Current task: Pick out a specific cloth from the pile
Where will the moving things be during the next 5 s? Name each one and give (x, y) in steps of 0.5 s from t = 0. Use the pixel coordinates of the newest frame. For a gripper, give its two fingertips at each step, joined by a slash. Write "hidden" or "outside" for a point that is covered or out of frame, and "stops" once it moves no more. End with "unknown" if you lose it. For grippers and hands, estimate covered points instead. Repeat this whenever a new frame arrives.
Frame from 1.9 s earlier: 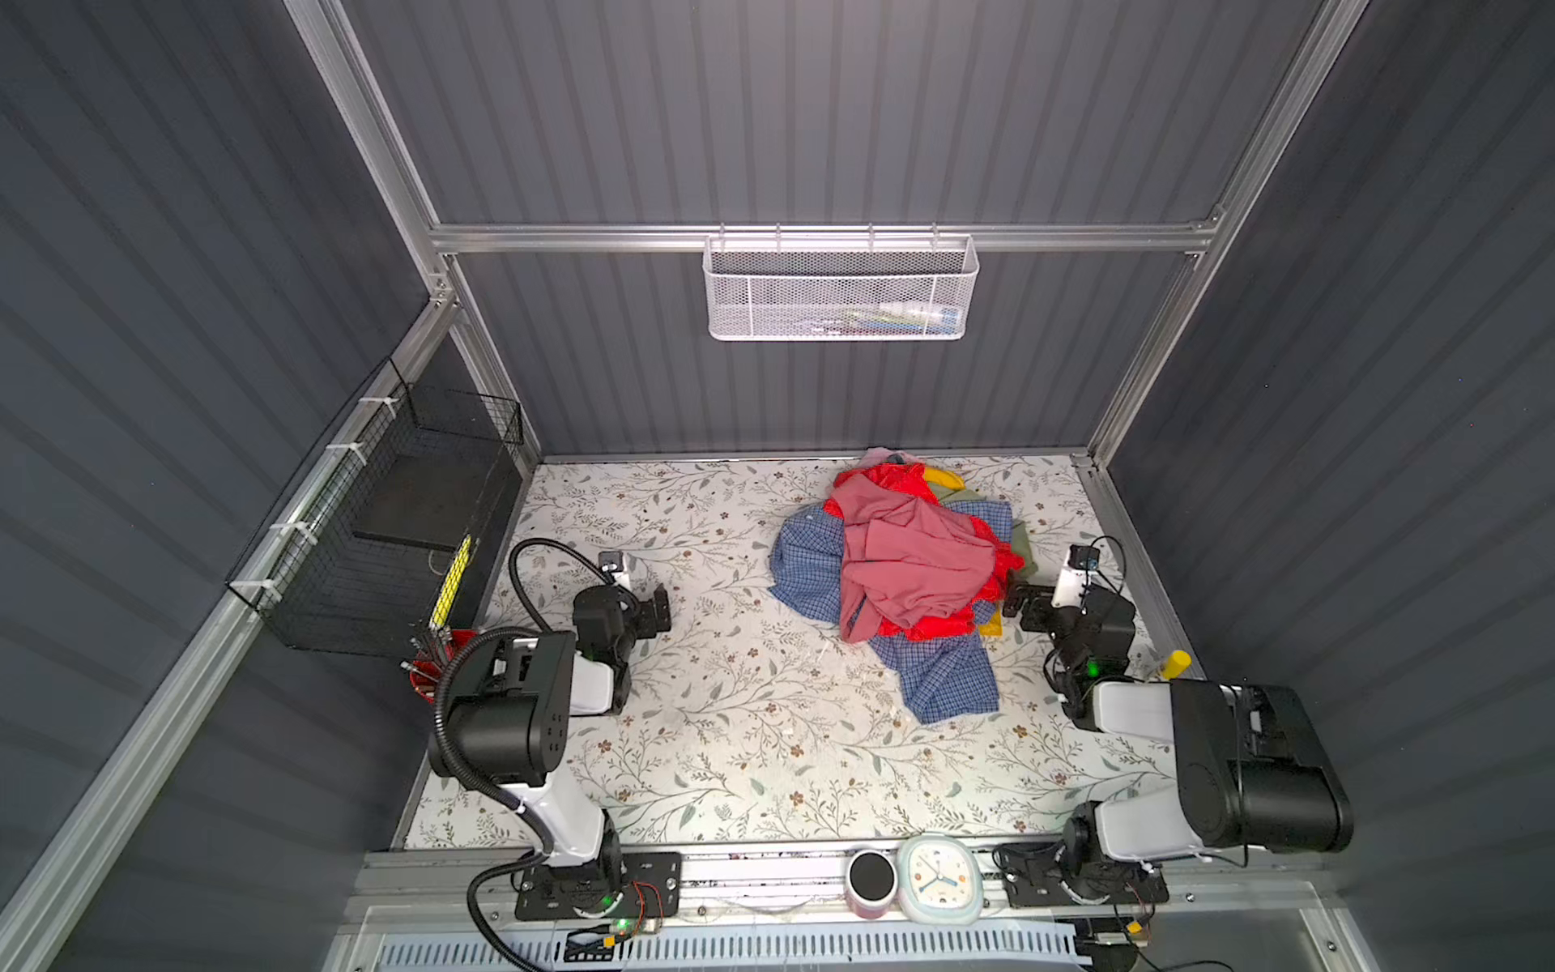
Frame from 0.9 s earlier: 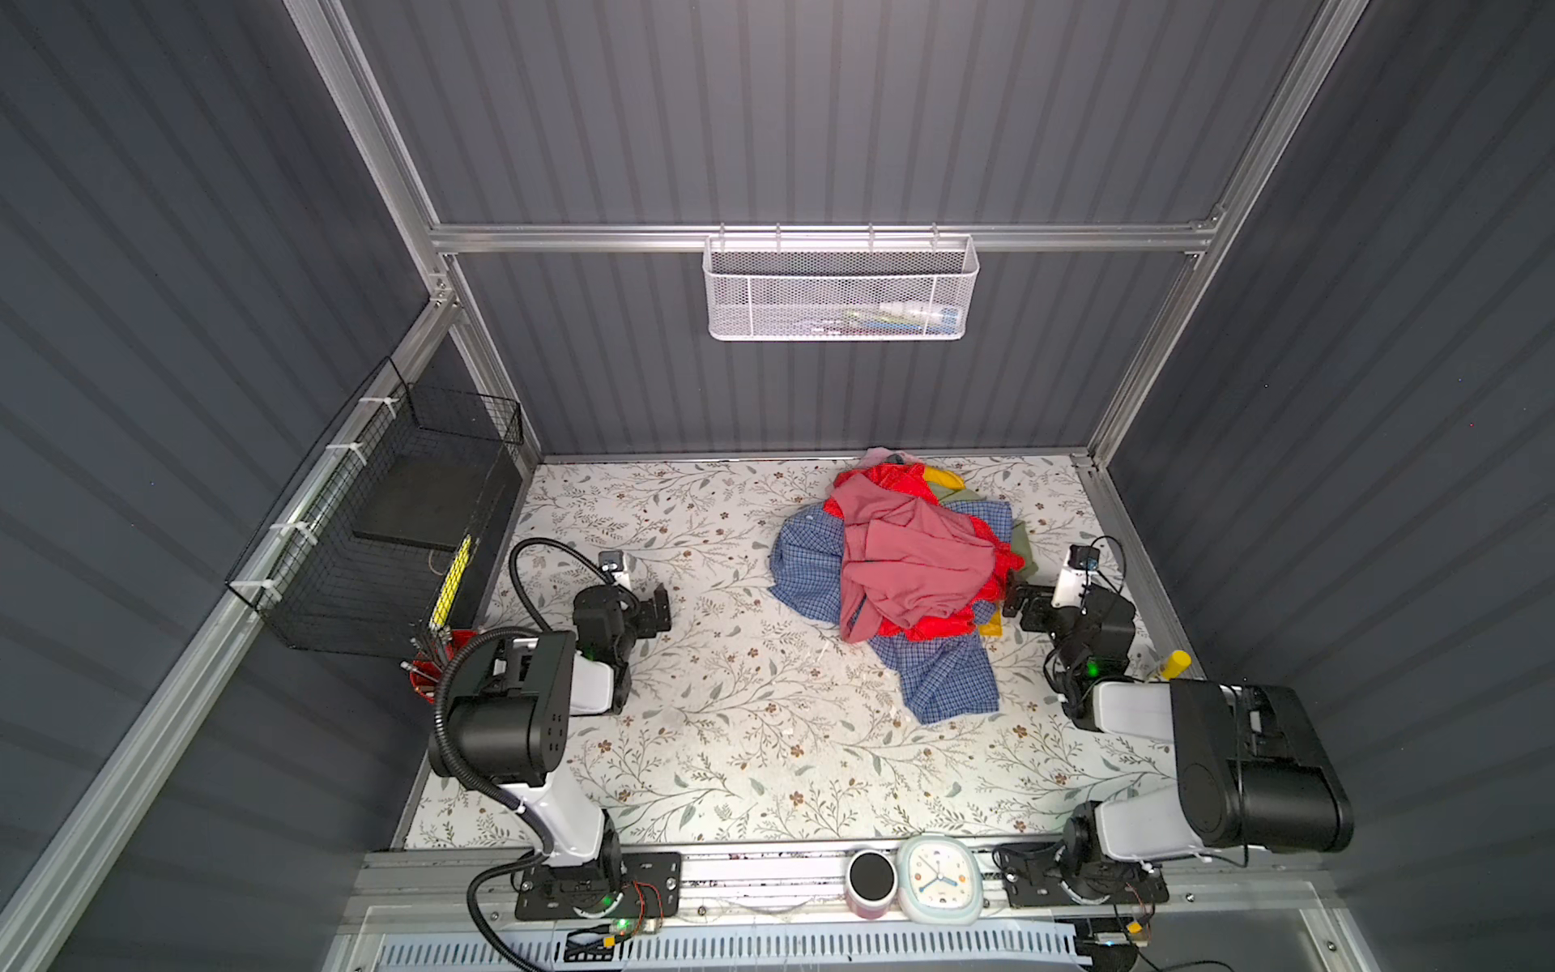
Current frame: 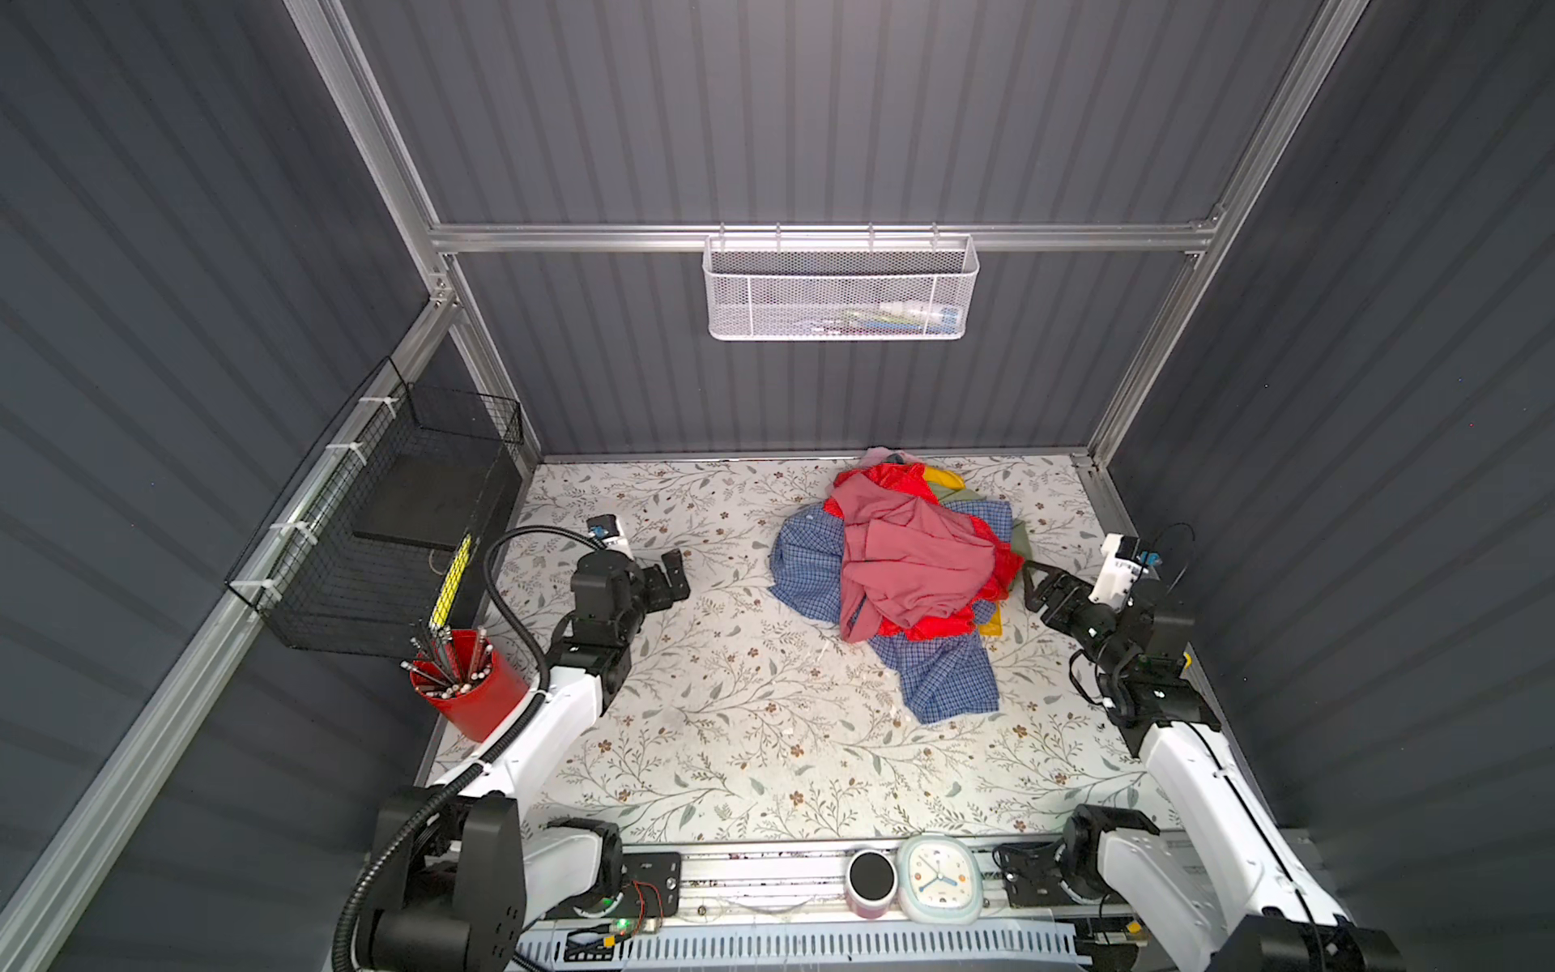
dusty pink cloth: (906, 556) (906, 556) (906, 556) (906, 556) (905, 551) (902, 541) (897, 525) (890, 514) (899, 537) stops
robot's left gripper: (620, 568)/(679, 554) (668, 596)/(724, 590) (673, 599)/(729, 592) (672, 602)/(728, 596) (667, 605)/(724, 598) (664, 604)/(722, 598) (689, 590)/(746, 591) (715, 580)/(772, 588) (786, 597)/(836, 626) (828, 613)/(866, 650) (830, 613)/(841, 622)
robot's right gripper: (1025, 565)/(1062, 582) (984, 651)/(1005, 672) (946, 673)/(974, 690) (934, 656)/(964, 672) (941, 644)/(943, 645) (950, 590)/(952, 591) (966, 551)/(968, 552) (974, 522)/(975, 522) (962, 563)/(964, 563) (972, 556)/(974, 557) (983, 559)/(985, 560)

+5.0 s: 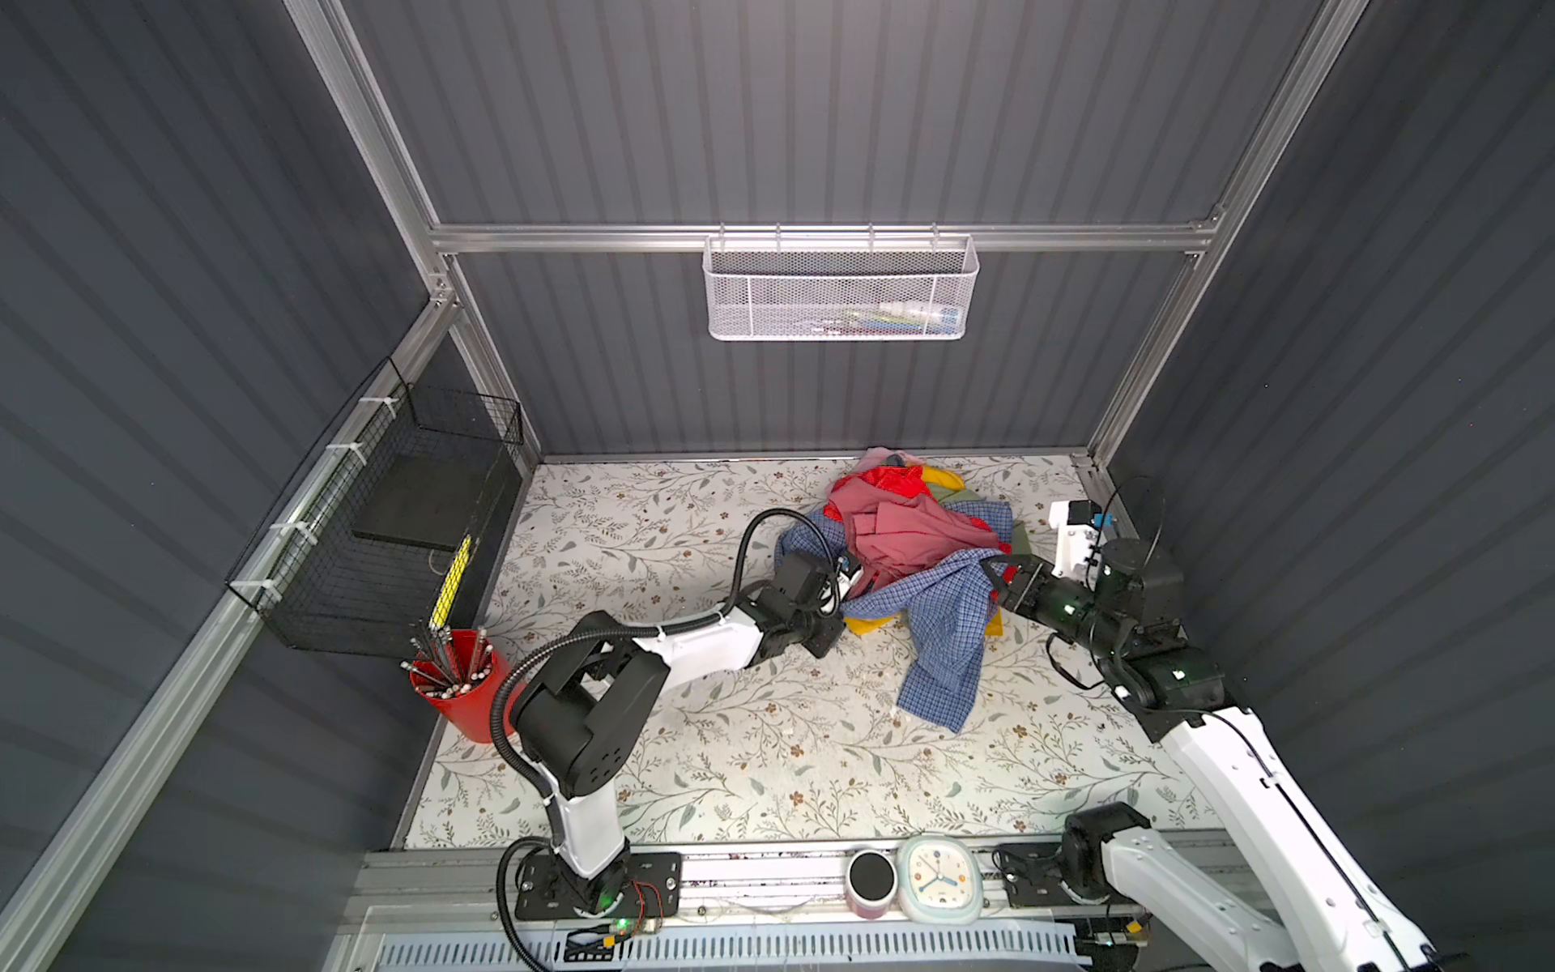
blue checked shirt: (911, 605) (909, 625) (894, 612) (881, 585) (870, 563) (831, 533) (825, 521) (824, 503) (813, 491) (793, 483) (778, 478)
dusty pink cloth: (901, 530) (914, 542) (931, 542) (943, 538) (946, 537) (932, 542) (932, 545) (935, 550) (934, 557) (937, 571) (940, 581)
bright red cloth: (921, 532) (932, 545) (940, 551) (944, 553) (941, 556) (918, 569) (907, 568) (905, 563) (900, 558) (904, 565) (905, 574)
robot's left gripper: (830, 613)/(841, 622) (833, 560)/(834, 561) (835, 481)/(837, 482) (838, 418)/(840, 420) (807, 382)/(810, 383) (787, 335)/(789, 337) (825, 329)/(828, 331) (806, 279)/(809, 281) (785, 249)/(787, 251) (734, 214)/(737, 216) (696, 196)/(699, 198)
robot's right gripper: (983, 559)/(985, 560) (959, 594)/(988, 610) (947, 589)/(983, 606) (933, 599)/(971, 617) (937, 599)/(977, 620) stops

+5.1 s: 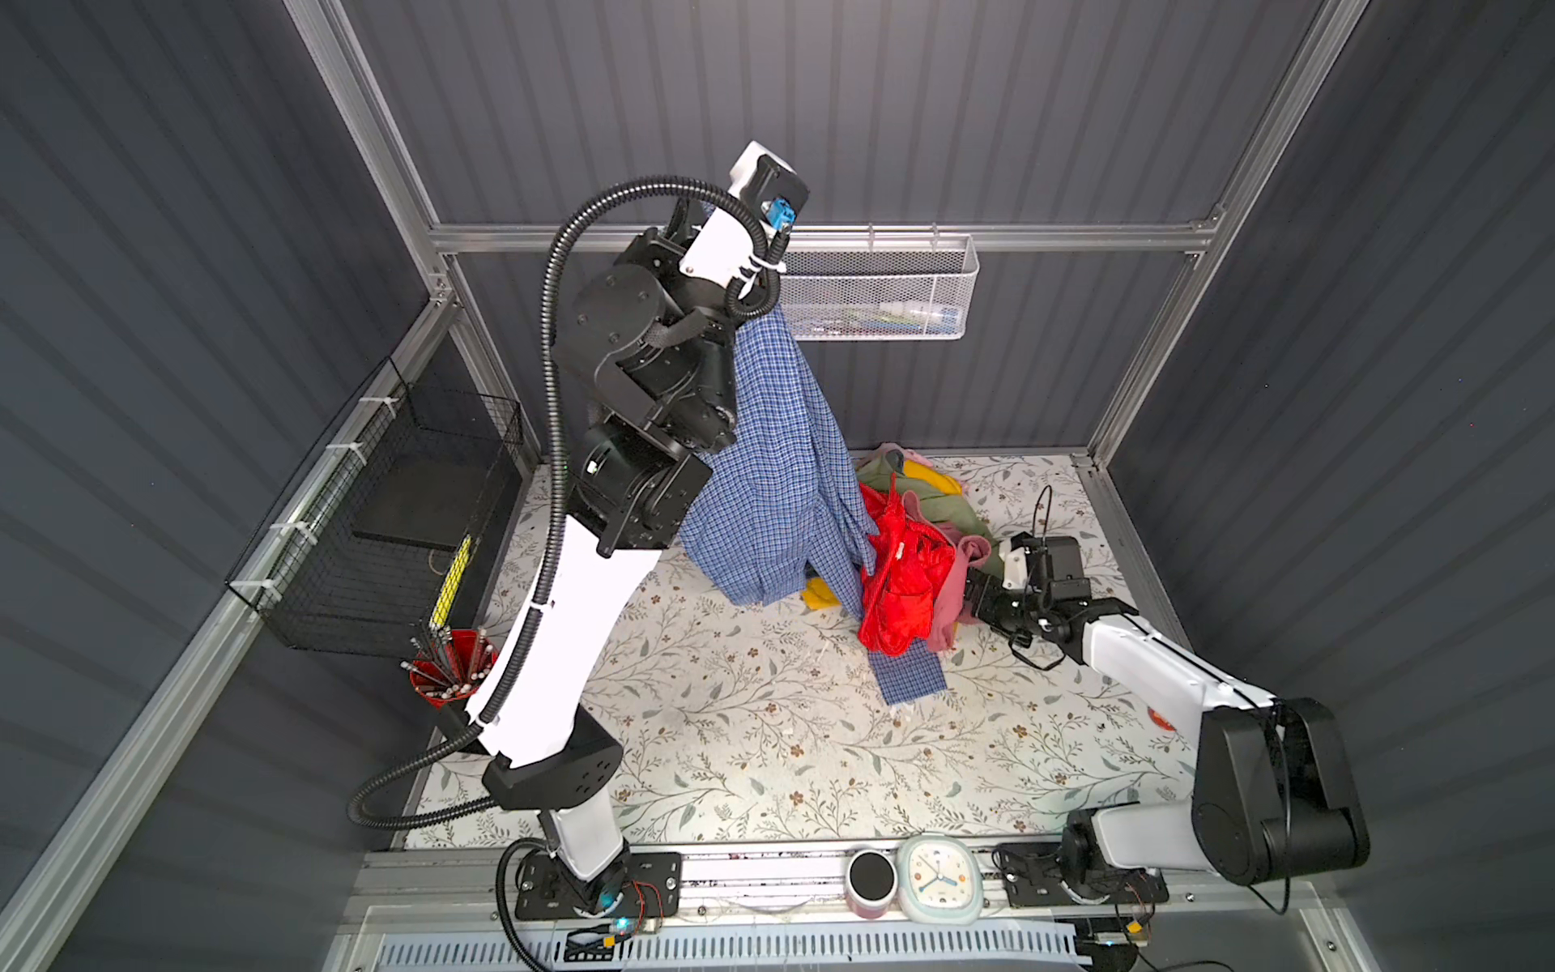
blue checked shirt: (775, 476) (773, 476) (739, 474) (719, 513) (758, 561) (751, 579) (733, 590) stops
robot's left gripper: (686, 192)/(689, 194) (679, 186)/(682, 188) (625, 144)/(628, 145) (629, 180)/(632, 182) (752, 374)/(754, 375) (635, 504)/(637, 504) (610, 561)/(651, 565) (581, 563)/(646, 572) (726, 563)/(785, 591) (788, 610)/(834, 644) (808, 605)/(813, 608)
robot's right gripper: (940, 592)/(986, 616) (947, 590)/(995, 614) (949, 586)/(997, 609) (949, 586)/(997, 609) (950, 585)/(998, 607) (948, 587)/(997, 610) (946, 592)/(995, 614) (949, 596)/(999, 618) (952, 598)/(1004, 618) (955, 597)/(1008, 617) (966, 595)/(1021, 614)

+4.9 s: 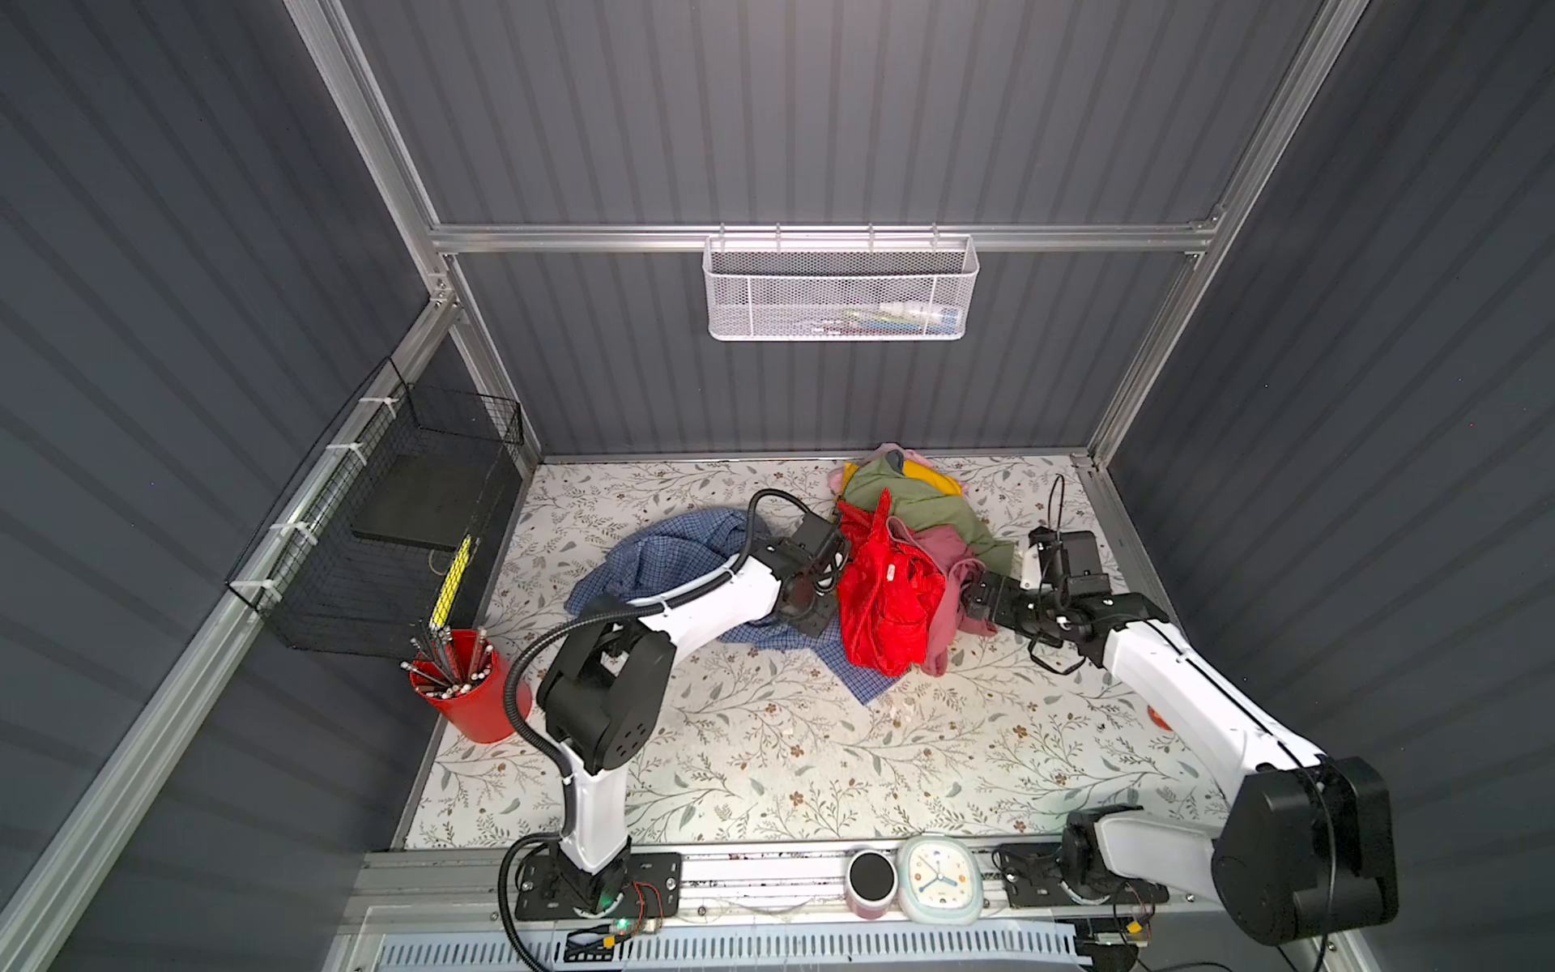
blue checked shirt: (722, 588) (732, 588) (715, 583) (710, 587) (712, 590) (713, 592) (687, 585) stops
robot's left gripper: (808, 612)/(817, 617) (771, 535)/(774, 536) (664, 400)/(667, 401) (671, 486)/(674, 487) (640, 494)/(643, 494) (628, 504)/(631, 504) (638, 525)/(640, 525) (633, 521)/(636, 521) (670, 573)/(675, 572) (652, 568)/(701, 565) (683, 546)/(739, 554)
robot's right gripper: (963, 596)/(1018, 616) (975, 592)/(1031, 612) (973, 567)/(1035, 577) (823, 630)/(859, 597) (800, 659)/(826, 621) (805, 648)/(806, 647) (735, 567)/(737, 566) (674, 534)/(676, 535) (677, 566)/(679, 567) (684, 529)/(729, 543) (790, 565)/(843, 562)

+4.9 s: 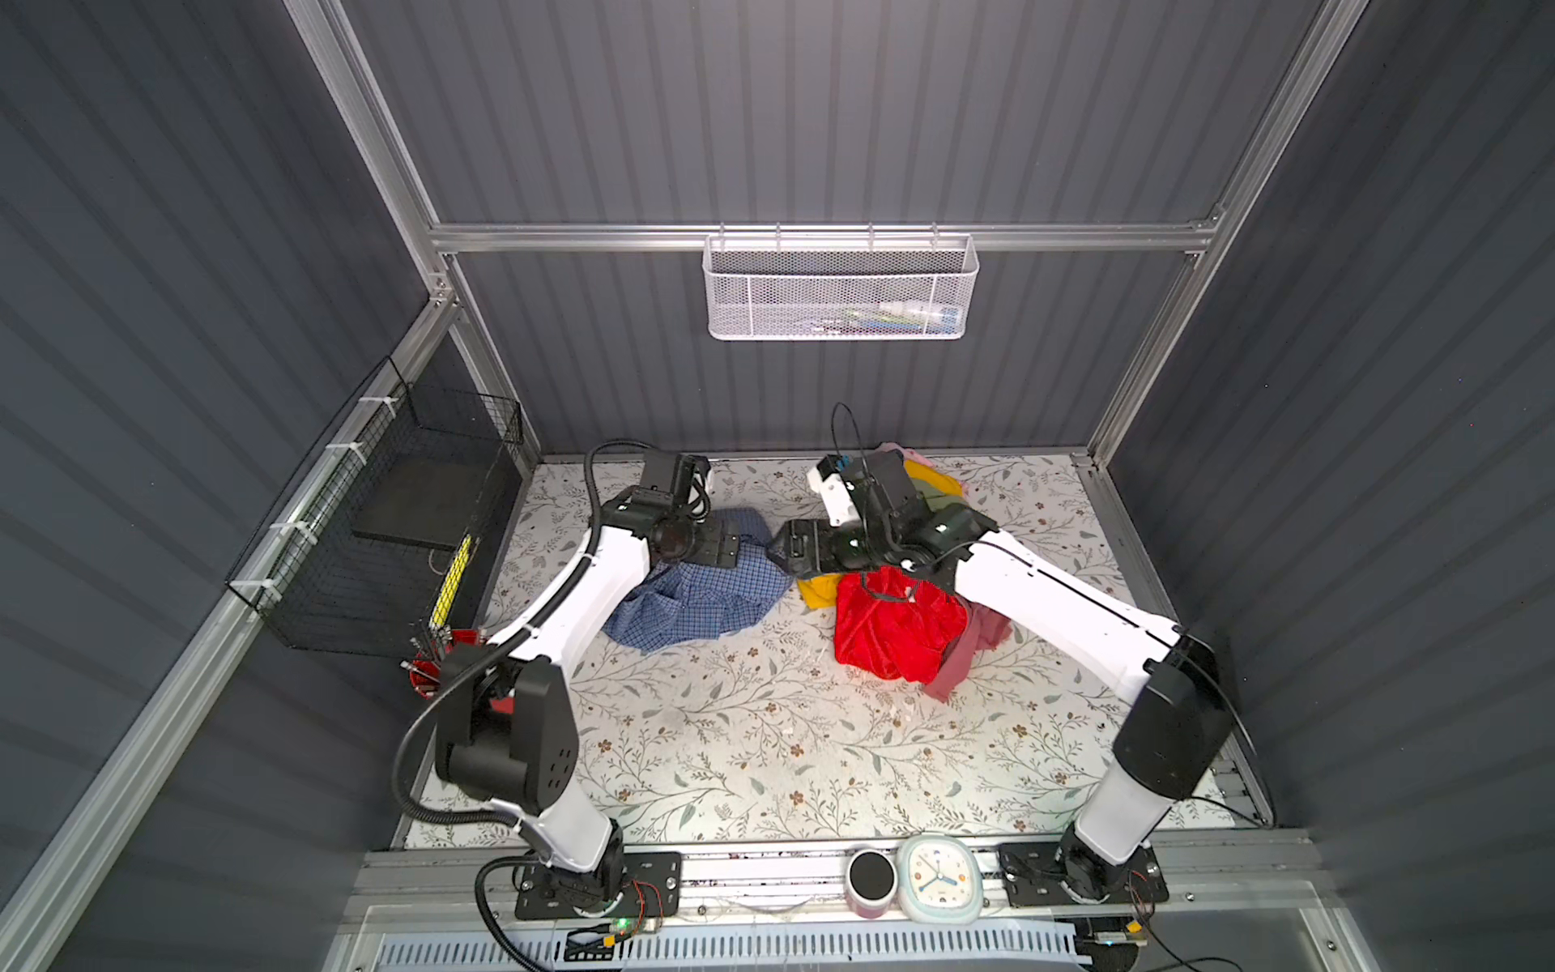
blue checked shirt: (690, 581) (688, 581) (668, 573) (649, 556) (644, 564) (646, 569) (640, 569) (635, 561) (631, 554) stops
robot's left gripper: (679, 539)/(737, 546) (683, 573)/(734, 586) (684, 568)/(689, 569) (641, 490)/(646, 490) (645, 546)/(650, 546) (634, 549)/(670, 542) (629, 514)/(689, 516) (660, 647)/(718, 653) (695, 612)/(697, 612) (649, 497)/(651, 497) (641, 567)/(675, 566)
robot's right gripper: (766, 553)/(818, 551) (879, 593)/(936, 591) (893, 586)/(951, 585) (903, 580)/(962, 579) (906, 588)/(966, 587) (910, 595)/(969, 594) (912, 598)/(972, 595) (916, 603)/(976, 598) (921, 603)/(982, 598) stops

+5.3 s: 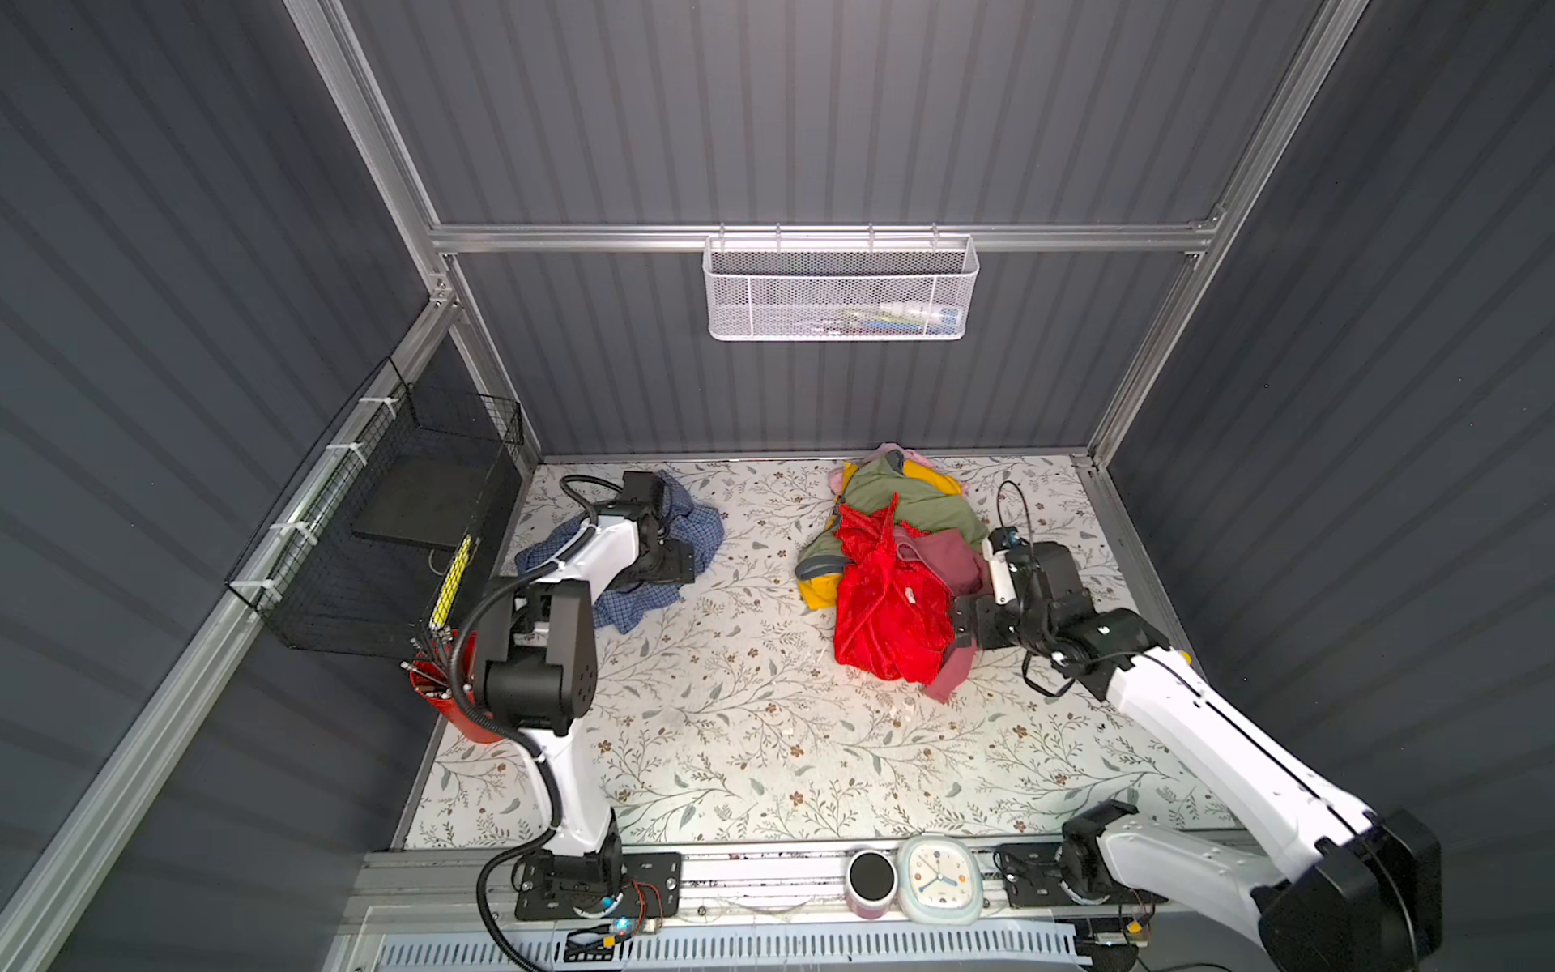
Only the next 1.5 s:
robot's left gripper: (628, 579)/(684, 574) (596, 598)/(659, 592) (596, 611)/(654, 605) (603, 597)/(660, 592)
robot's right gripper: (950, 611)/(1013, 603) (1000, 604)/(1064, 606) (1015, 590)/(1074, 597) (1011, 571)/(1069, 574)

